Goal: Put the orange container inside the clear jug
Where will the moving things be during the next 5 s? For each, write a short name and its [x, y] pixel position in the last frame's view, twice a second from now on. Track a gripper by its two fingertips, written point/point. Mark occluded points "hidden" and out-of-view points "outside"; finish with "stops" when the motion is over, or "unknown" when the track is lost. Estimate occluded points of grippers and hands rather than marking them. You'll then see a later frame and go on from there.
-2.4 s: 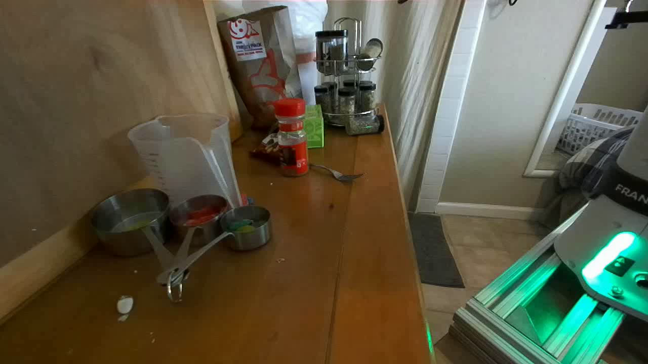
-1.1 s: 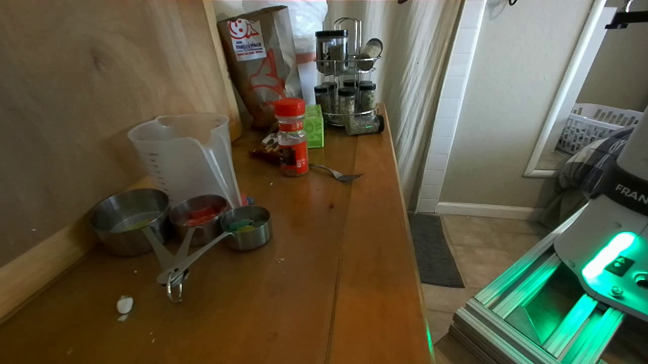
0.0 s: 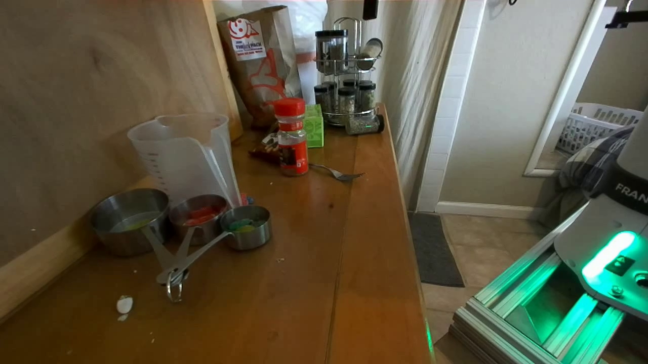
orange-capped spice container: [292, 138] [292, 138] [292, 138] [292, 138] [292, 138] [292, 138] [292, 138] [291, 137] [270, 105] [225, 30] [181, 46]
gripper: [370, 19]/[340, 0] [350, 25]/[324, 7] [315, 48]/[293, 43] [312, 57]/[291, 55] [301, 67]/[281, 70] [307, 93]/[295, 106] [295, 104]/[283, 119] [292, 114]/[285, 123] [276, 82]/[266, 89] outside [188, 8]/[175, 13]

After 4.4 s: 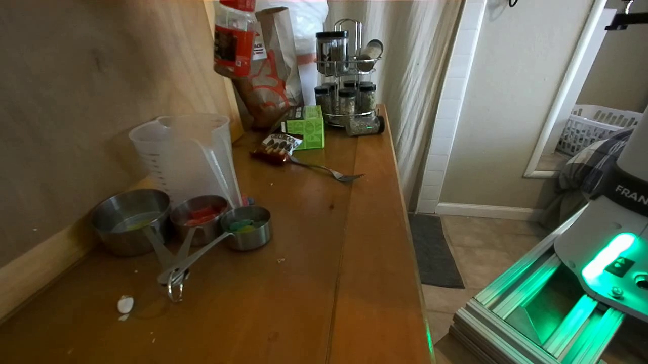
orange-capped spice container: [235, 28] [184, 39] [182, 88] [190, 122] [200, 145] [214, 143] [223, 139] [227, 137] [233, 136] [238, 134] [236, 130]
clear plastic measuring jug: [186, 164] [186, 164] [186, 164] [186, 164] [186, 164] [200, 157] [210, 151] [213, 149] [221, 145] [230, 140] [229, 141]
gripper: outside outside [187, 64]/[179, 74] [184, 81]/[178, 93] [197, 115]/[193, 128] [209, 123]/[206, 137] [222, 109]/[218, 123] [222, 110]/[217, 124] [239, 106]/[235, 120] [235, 109]/[231, 123] [235, 103]/[229, 114]

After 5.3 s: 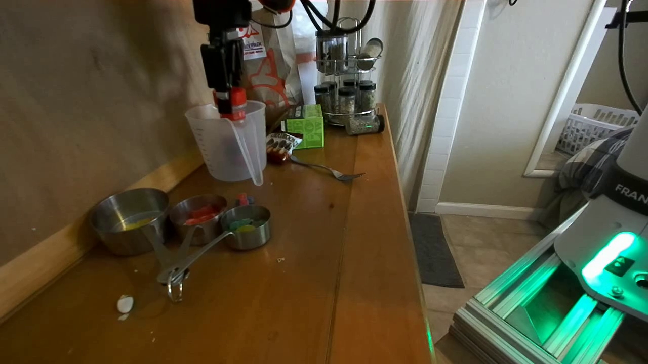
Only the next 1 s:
gripper: [234, 103]/[227, 113] [234, 97]/[223, 111] [221, 70]/[204, 83]

